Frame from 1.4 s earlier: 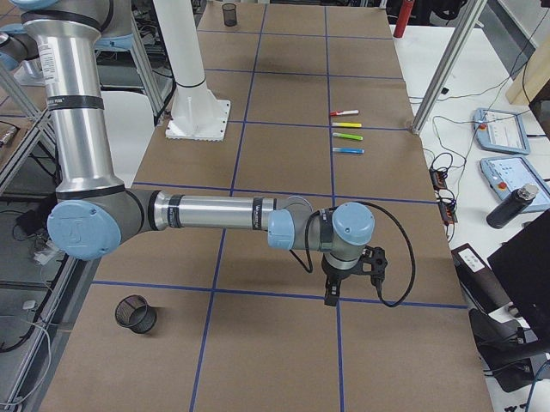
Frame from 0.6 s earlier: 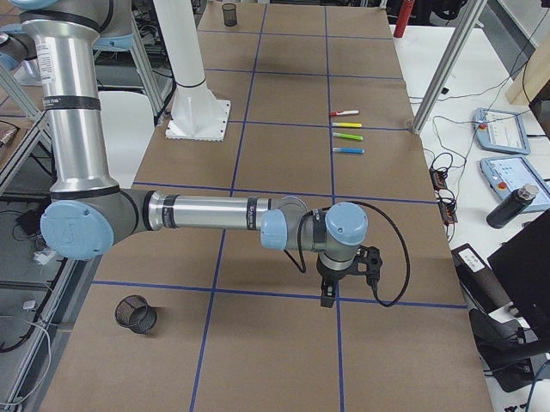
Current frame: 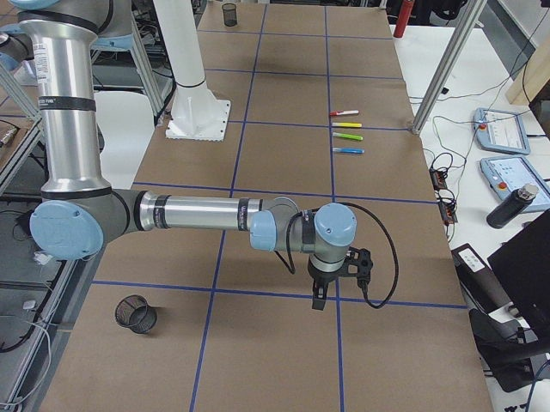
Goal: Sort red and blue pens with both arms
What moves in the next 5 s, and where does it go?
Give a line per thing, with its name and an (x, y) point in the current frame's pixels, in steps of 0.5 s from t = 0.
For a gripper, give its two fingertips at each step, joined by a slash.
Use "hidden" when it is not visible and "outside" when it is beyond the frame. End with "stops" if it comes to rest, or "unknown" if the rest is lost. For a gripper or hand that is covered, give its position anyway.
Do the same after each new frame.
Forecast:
robot's left gripper: outside/(308, 2) outside/(308, 2) outside/(309, 2) outside/(313, 3) outside/(328, 5) (338, 26)/(336, 34) (336, 62)/(335, 72) (339, 88)/(339, 99) (338, 101)/(341, 112) (338, 106)/(341, 117) (337, 108)/(340, 119)
robot's right gripper: (320, 273)/(317, 303) (320, 272)/(317, 302) (324, 268)/(322, 299) (315, 269)/(312, 299) (322, 258)/(321, 288) (337, 240)/(338, 268) (353, 213)/(355, 239) (356, 191)/(359, 214) (354, 179)/(356, 200) (353, 174)/(355, 194) (352, 173)/(354, 193)

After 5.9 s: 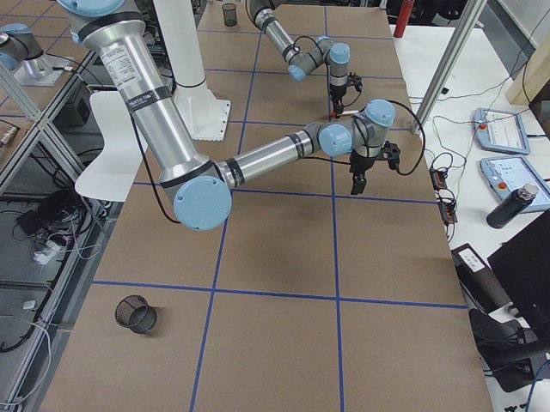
red and white pen: (344, 112) (344, 112) (346, 110) hidden hidden (365, 79) (365, 76) (361, 74) stops
robot's left gripper: (334, 113)/(337, 120) (335, 116)/(336, 118) (337, 113)/(338, 116) (344, 102)/(345, 104) (352, 89)/(352, 91) (355, 84)/(356, 86) (355, 79)/(356, 81) (350, 76)/(351, 78) stops
robot's right gripper: (352, 173)/(354, 194) (352, 174)/(354, 194) (352, 173)/(354, 193) (351, 159)/(351, 177) (347, 149)/(346, 165) (344, 144)/(344, 159) (340, 144)/(342, 158) stops

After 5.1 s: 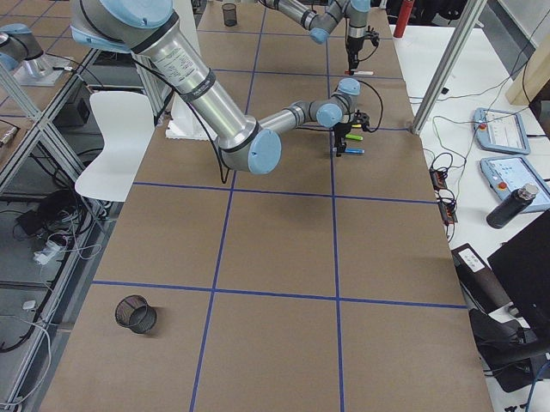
blue pen: (348, 151) (348, 151) (350, 151) (357, 150) (358, 164) (354, 187) (331, 224) (307, 261) (249, 298) (202, 299) (158, 293)
red and white pen: (358, 73) (358, 73) (358, 72) (357, 67) (355, 53) (353, 32) hidden hidden hidden hidden hidden
robot's left gripper: (349, 76)/(350, 78) (349, 76)/(350, 78) (349, 76)/(350, 78) (350, 73)/(350, 75) (346, 57)/(346, 59) (344, 35)/(343, 37) (342, 15)/(341, 17) (331, 6)/(330, 8) (323, 3)/(322, 5) stops
robot's right gripper: (337, 147)/(339, 157) (337, 149)/(338, 156) (338, 150)/(339, 152) (346, 145)/(347, 147) (346, 165)/(348, 167) (340, 190)/(342, 193) (323, 215)/(325, 218) (293, 260)/(295, 264) (235, 296)/(236, 301) (182, 300)/(182, 306) (143, 284)/(142, 291)

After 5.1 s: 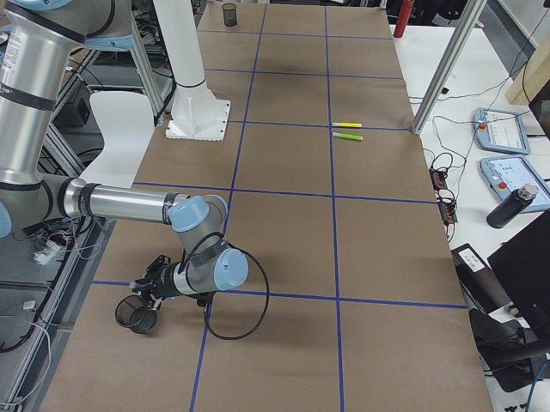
blue pen: (152, 292) hidden hidden hidden hidden (134, 312) stops
robot's left gripper: (323, 1)/(322, 3) (324, 0)/(323, 2) outside/(324, 1) outside/(324, 1) outside/(324, 1) outside/(324, 1) outside/(316, 0) (303, 0)/(302, 2) (289, 1)/(289, 3) (278, 1)/(278, 2) outside
robot's right gripper: (138, 284)/(137, 290) (111, 283)/(109, 289) (104, 286)/(101, 292) (103, 289)/(99, 295) (107, 287)/(98, 300) (125, 284)/(108, 317) (162, 299)/(150, 333) (214, 311)/(206, 344) (254, 294)/(247, 326) (281, 277)/(275, 308) (287, 270)/(282, 301)

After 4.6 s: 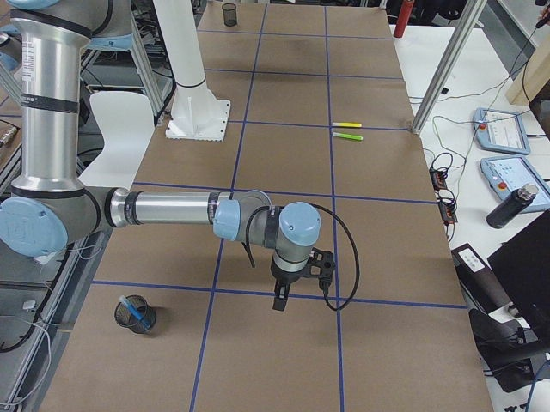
robot's left gripper: outside/(276, 1) outside outside outside outside outside outside outside outside/(222, 0) (220, 0)/(223, 1) outside
robot's right gripper: (283, 274)/(279, 304) (287, 269)/(283, 300) (288, 265)/(284, 295) (288, 261)/(285, 291) (288, 261)/(285, 291) (288, 261)/(285, 291) (289, 259)/(286, 289) (290, 256)/(287, 286) stops

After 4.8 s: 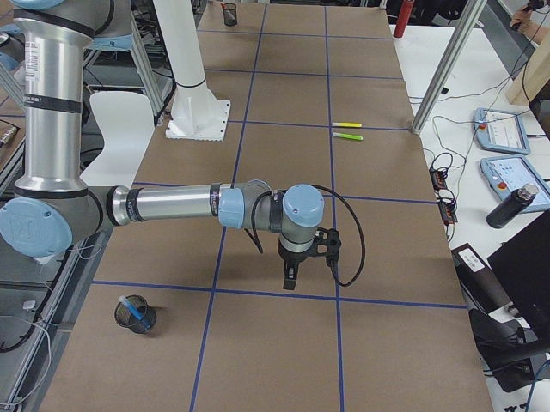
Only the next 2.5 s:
robot's left gripper: outside/(226, 1) outside outside outside outside outside/(309, 2)
robot's right gripper: (291, 254)/(288, 284) (291, 252)/(289, 282) (295, 247)/(295, 277) (305, 248)/(308, 277) (320, 267)/(321, 297) (316, 282)/(316, 313)

